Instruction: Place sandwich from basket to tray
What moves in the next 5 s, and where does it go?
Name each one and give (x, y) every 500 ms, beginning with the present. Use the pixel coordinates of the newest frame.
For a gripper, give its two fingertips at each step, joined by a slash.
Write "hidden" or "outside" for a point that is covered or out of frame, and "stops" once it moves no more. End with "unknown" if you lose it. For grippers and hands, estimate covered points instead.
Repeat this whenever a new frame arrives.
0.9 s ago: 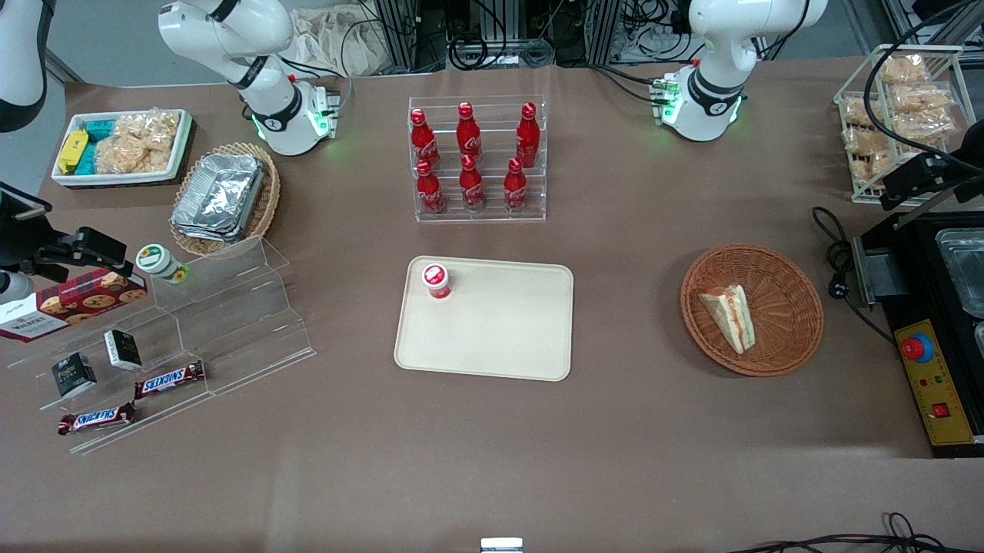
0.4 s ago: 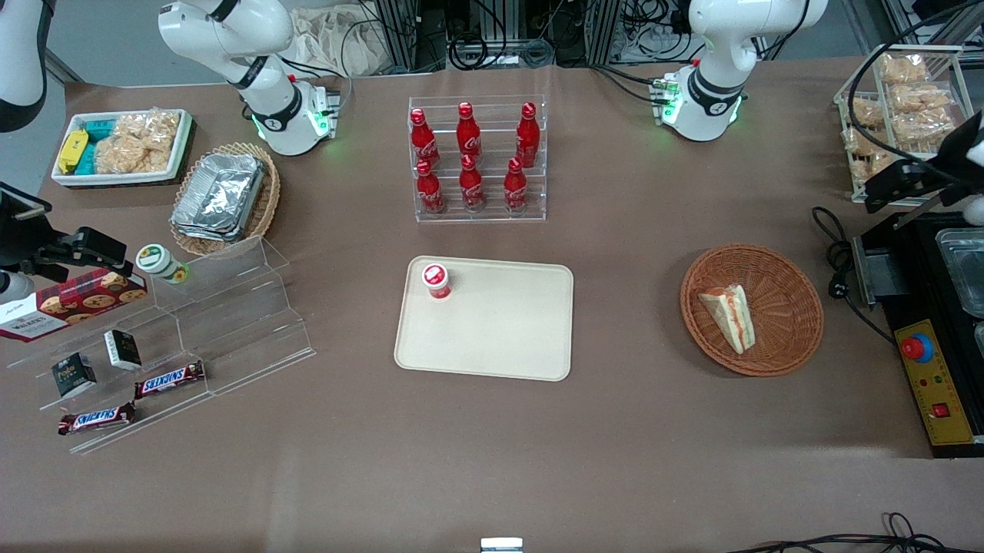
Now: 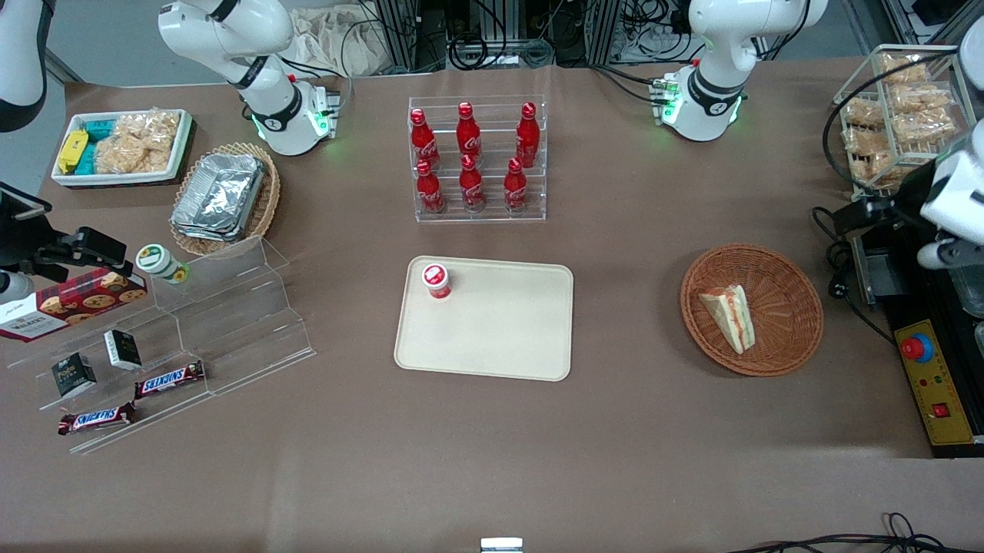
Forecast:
wrapped triangular sandwich: (729, 316) (729, 316) (729, 316) (729, 316) (731, 317) (755, 315) (757, 265) (651, 244) (578, 285) (542, 315) (529, 318)
gripper: (839, 240)/(899, 231) (768, 300)/(815, 283) (730, 313)/(769, 297) (715, 320)/(752, 305) (716, 320)/(736, 312) (751, 311)/(759, 308) (753, 256)/(764, 253) (646, 214)/(656, 211) (560, 265)/(569, 263) (531, 302)/(538, 301) (526, 311)/(535, 310)

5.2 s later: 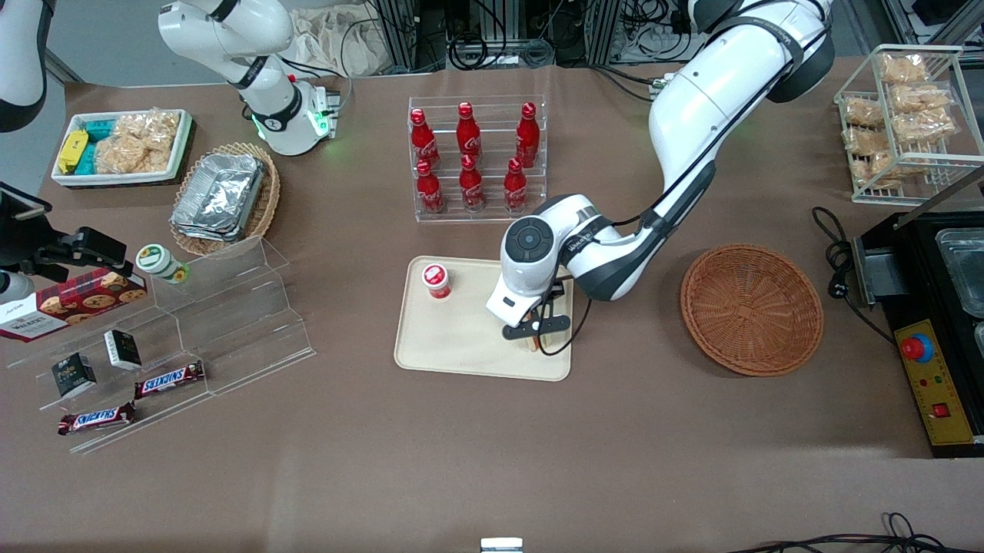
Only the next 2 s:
gripper: (523, 313)/(537, 310) (514, 319)/(555, 304) (595, 296)/(641, 268) (692, 291)/(743, 265) (799, 279)/(857, 262)

